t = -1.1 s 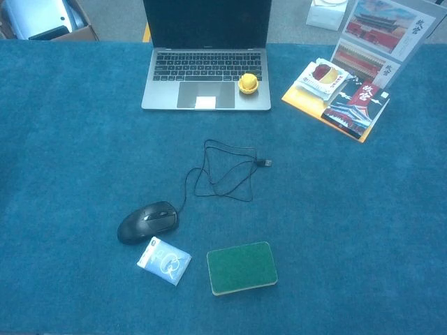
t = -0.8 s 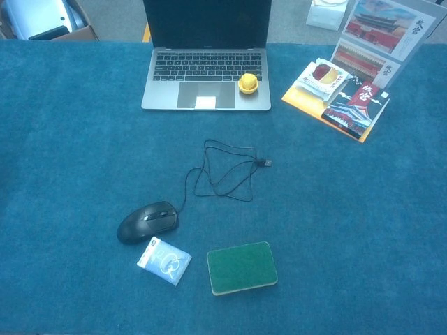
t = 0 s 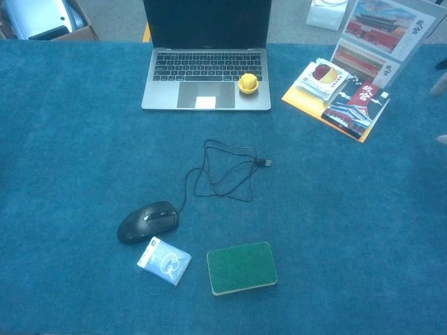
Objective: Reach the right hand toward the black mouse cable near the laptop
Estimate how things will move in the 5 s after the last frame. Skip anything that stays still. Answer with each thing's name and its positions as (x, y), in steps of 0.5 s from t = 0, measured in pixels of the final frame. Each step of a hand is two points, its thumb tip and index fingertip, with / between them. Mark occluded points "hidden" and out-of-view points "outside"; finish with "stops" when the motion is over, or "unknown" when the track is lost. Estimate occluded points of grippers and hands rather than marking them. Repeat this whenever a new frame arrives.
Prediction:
black USB mouse cable: (225, 172) (225, 172) (225, 172) (225, 172) (225, 172) (225, 172) (225, 172) (225, 172) (223, 173) (221, 169) (221, 158)
right robot hand: (438, 139)/(432, 94) (396, 137)/(388, 113) (356, 147)/(346, 129) (320, 156)/(313, 142) (290, 163)/(283, 150) (279, 165)/(273, 153) (271, 166)/(266, 154) (265, 169)/(261, 157) (262, 170)/(261, 160) (258, 161)/(263, 154) (257, 141)/(265, 135)

